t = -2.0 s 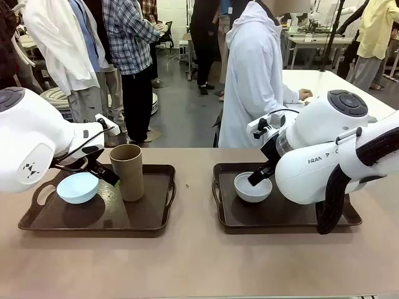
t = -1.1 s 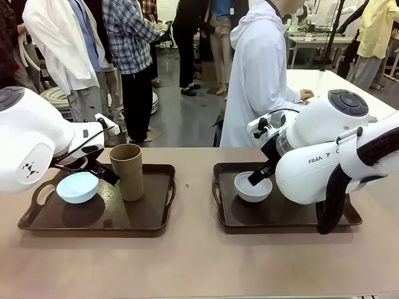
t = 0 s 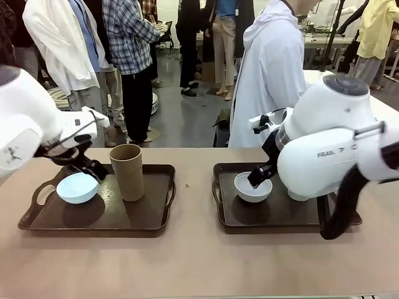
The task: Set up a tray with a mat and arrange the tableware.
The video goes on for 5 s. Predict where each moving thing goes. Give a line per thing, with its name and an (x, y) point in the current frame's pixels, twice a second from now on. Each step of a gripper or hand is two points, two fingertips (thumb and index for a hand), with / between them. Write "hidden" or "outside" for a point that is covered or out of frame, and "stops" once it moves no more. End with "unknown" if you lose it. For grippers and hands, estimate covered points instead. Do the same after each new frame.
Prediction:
beige cloth mat: hidden hidden hidden (325, 90) (312, 88) (305, 94) (294, 100) (274, 106) (261, 117) (266, 123) (270, 124)
hand on the left: outside outside outside (346, 92)/(350, 100) (329, 92)/(333, 97) (307, 95)/(311, 100) (287, 99)/(289, 105) (263, 105)/(264, 112) (245, 113)/(243, 121) (246, 115)/(242, 123) (249, 115)/(246, 123)
hand on the right: outside outside (324, 97)/(329, 98) (323, 82)/(330, 82) (310, 80)/(317, 80) (304, 86)/(310, 87) (294, 90)/(300, 93) (281, 96)/(285, 100) (274, 108)/(280, 112) (284, 116)/(289, 121) (287, 118)/(294, 123)
robot's left gripper: (104, 182)/(81, 170) (83, 197)/(51, 184) (81, 181)/(52, 177) (43, 155)/(29, 165) (11, 153)/outside stops
robot's right gripper: (277, 174)/(253, 185) (299, 189)/(269, 201) (317, 181)/(287, 181) (370, 172)/(349, 162) outside outside stops

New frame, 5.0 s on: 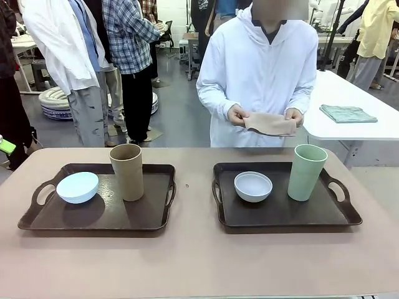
beige cloth mat: (270, 124) (265, 125) (260, 125) (256, 123) (259, 120) (262, 116) (266, 113) (262, 116) (258, 118) (258, 120) (257, 122)
hand on the left: (249, 115)/(246, 123) (243, 116)/(240, 125) (243, 113)/(242, 121) (250, 102)/(253, 108) (252, 99)/(255, 106) (252, 99)/(254, 108) (252, 99)/(253, 109) (257, 89)/(257, 102) (261, 83)/(261, 97) (259, 86)/(262, 98) (258, 88)/(262, 100)
hand on the right: (287, 118)/(294, 123) (283, 119)/(290, 123) (278, 122)/(282, 126) (272, 127)/(273, 134) (273, 119)/(272, 125) (275, 106)/(274, 113) (276, 94)/(275, 100) (271, 89)/(270, 95) (266, 87)/(265, 93) (263, 87)/(264, 93) (261, 87)/(263, 93)
robot's left gripper: (13, 152)/outside (13, 152)/outside (13, 152)/outside (14, 152)/outside (51, 109)/(27, 121) (116, 109)/(84, 114) (158, 126)/(126, 126) (157, 123)/(125, 124) (183, 119)/(150, 115) (206, 131)/(176, 129) (203, 126)/(173, 123)
robot's right gripper: outside outside outside outside outside outside (394, 144)/outside (396, 143)/outside (364, 150)/(373, 164) (347, 146)/(360, 162) (352, 146)/(365, 162)

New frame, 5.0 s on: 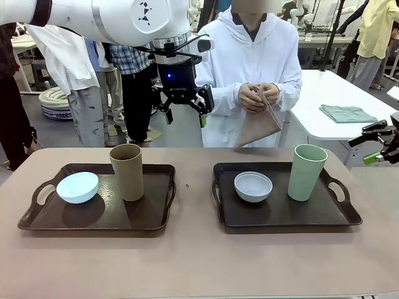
beige cloth mat: (257, 122) (257, 122) (256, 121) (263, 111) (265, 106) (255, 111) (245, 111) (246, 111) (252, 114) (254, 117) (254, 117)
hand on the left: (258, 88)/(262, 100) (250, 90)/(256, 102) (242, 91)/(249, 103) outside outside (203, 93)/(199, 97) (229, 74)/(229, 78) (253, 64)/(256, 68) outside outside outside
hand on the right: (261, 87)/(263, 93) (271, 89)/(272, 95) (280, 91)/(281, 96) (308, 89)/(307, 95) (315, 86)/(314, 92) (300, 102)/(298, 107) (280, 108)/(283, 118) (263, 86)/(265, 95) (265, 78)/(263, 84) (268, 84)/(266, 90) (269, 85)/(266, 91)
robot's left gripper: (203, 126)/(173, 123) (204, 134)/(173, 133) (218, 148)/(187, 145) (221, 152)/(191, 148) (220, 159)/(191, 155) (233, 158)/(204, 155) (241, 158)/(212, 157) (243, 163)/(214, 161) (252, 175)/(223, 173) (254, 183)/(226, 181) (255, 187)/(233, 186)
robot's right gripper: (352, 146)/(365, 162) (336, 149)/(346, 166) (330, 152)/(338, 170) (322, 163)/(332, 181) (313, 164)/(324, 182) (310, 164)/(320, 181) (310, 164)/(320, 181) (310, 165)/(320, 182) (304, 170)/(314, 187) (297, 176)/(306, 193) (293, 176)/(299, 189)

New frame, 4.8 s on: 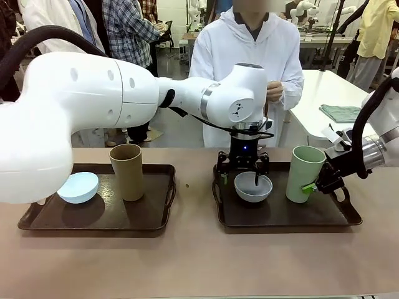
light grey bowl: (253, 186) (254, 187) (257, 186) (261, 182) (263, 162) (264, 142) (259, 143) stops
green cup: (305, 174) (303, 173) (302, 173) (305, 170) (320, 155) (335, 140) (352, 123) stops
beige cloth mat: (254, 117) (254, 117) (255, 114) (257, 106) (260, 100) (262, 95) (269, 109) (277, 142) (285, 174) (290, 203) (289, 207)
hand on the left: outside outside outside (221, 77)/(217, 79) (212, 67)/(209, 71) (203, 57)/(201, 62) (216, 67)/(211, 73) (219, 126)/(219, 132) (223, 176)/(225, 184) (228, 188)/(224, 210) (220, 171)/(215, 183)
hand on the right: (269, 85)/(266, 91) (269, 85)/(267, 91) (281, 84)/(278, 90) (307, 77)/(302, 83) (315, 58)/(311, 64) (323, 39)/(320, 45) (333, 69)/(329, 75) (349, 119)/(345, 127) (361, 166)/(360, 175) (360, 195)/(366, 202) (330, 172)/(336, 175)
robot's left gripper: (258, 185)/(229, 184) (249, 189)/(239, 188) (249, 188)/(239, 188) (246, 186)/(244, 186) (246, 181)/(245, 181) (244, 141)/(243, 141) (239, 140)/(237, 140) stops
robot's right gripper: (295, 175)/(303, 191) (292, 182)/(293, 185) (292, 179)/(296, 188) (292, 176)/(299, 190) (294, 172)/(302, 187) (320, 144)/(331, 160) (333, 128)/(346, 145) stops

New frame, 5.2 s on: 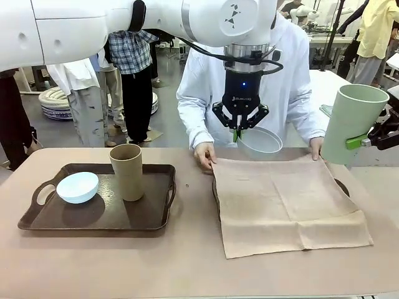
light grey bowl: (259, 144) (259, 144) (259, 144) (255, 154) (255, 168) (259, 174) (258, 177) (258, 178) (256, 181) stops
green cup: (353, 123) (353, 123) (353, 123) (344, 142) (330, 161) (322, 169) (315, 169) (314, 171) (309, 177) stops
hand on the left: (216, 162)/(211, 168) (214, 154)/(210, 162) (218, 146)/(212, 149) (202, 145)/(198, 149) (205, 146)/(201, 149) outside outside outside (302, 119)/(298, 126) (345, 113)/(348, 116) (359, 113)/(362, 118)
hand on the right: (315, 158)/(320, 159) (305, 153)/(310, 156) (282, 145)/(286, 148) (277, 144)/(280, 147) (275, 145)/(279, 148) (268, 145)/(273, 147) (263, 140)/(266, 144) (266, 125)/(270, 128) (280, 103)/(286, 105) (313, 102)/(318, 99) (331, 102)/(335, 99)
robot's left gripper: (239, 141)/(237, 141) (239, 141)/(237, 141) (239, 141)/(237, 141) (235, 155)/(233, 155) (239, 168)/(238, 168) (242, 176)/(241, 176) (241, 179)/(240, 179) (241, 180)/(240, 180) (240, 184)/(239, 184) (246, 185)/(233, 186) (250, 180)/(226, 183)
robot's right gripper: (334, 128)/(346, 145) (334, 128)/(346, 145) (334, 128)/(346, 145) (325, 149)/(338, 165) (314, 166)/(327, 182) (309, 173)/(321, 190) (303, 169)/(311, 185) (303, 174)/(310, 189) (298, 179)/(306, 194) (300, 178)/(308, 195) (311, 178)/(320, 195)

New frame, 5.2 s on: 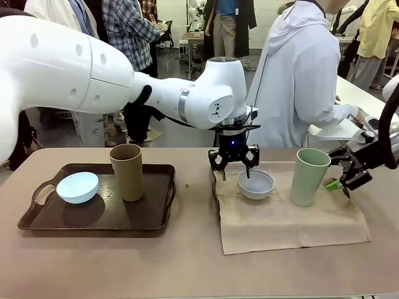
teal folded cloth mat: (348, 114) (337, 108) (316, 97) (293, 95) (269, 100) (218, 101) (179, 103) (155, 111) (131, 119) (121, 123) (115, 126)
hand on the left: (362, 113)/(364, 120) (351, 104)/(352, 112) (325, 96)/(327, 103) (291, 91)/(293, 97) (255, 89)/(255, 96) (204, 87)/(202, 93) (170, 88)/(167, 92) (142, 94)/(138, 98) (115, 100)/(110, 103) (100, 108)/(95, 112) (91, 113)/(85, 118)
hand on the right: (337, 102)/(340, 100) (328, 94)/(335, 93) (311, 86)/(319, 84) (292, 85)/(299, 85) (274, 89)/(279, 92) (231, 94)/(236, 97) (190, 98)/(193, 108) (169, 107)/(173, 118) (148, 116)/(153, 128) (140, 116)/(147, 127) (135, 116)/(143, 126)
robot's left gripper: (249, 176)/(226, 178) (241, 162)/(210, 161) (209, 133)/(175, 127) (198, 110)/(162, 106) (198, 112)/(162, 107) (198, 112)/(162, 107) (198, 112)/(162, 108) (176, 118)/(141, 116) (106, 111)/(73, 123) (76, 128)/(53, 148) (57, 128)/(41, 153)
robot's right gripper: (320, 170)/(329, 188) (348, 144)/(347, 158) (334, 137)/(318, 145) (328, 121)/(304, 131) (330, 125)/(309, 134) (329, 125)/(307, 134) (329, 125)/(308, 134) (349, 142)/(326, 148) (355, 148)/(334, 147) (390, 150)/(379, 134) outside

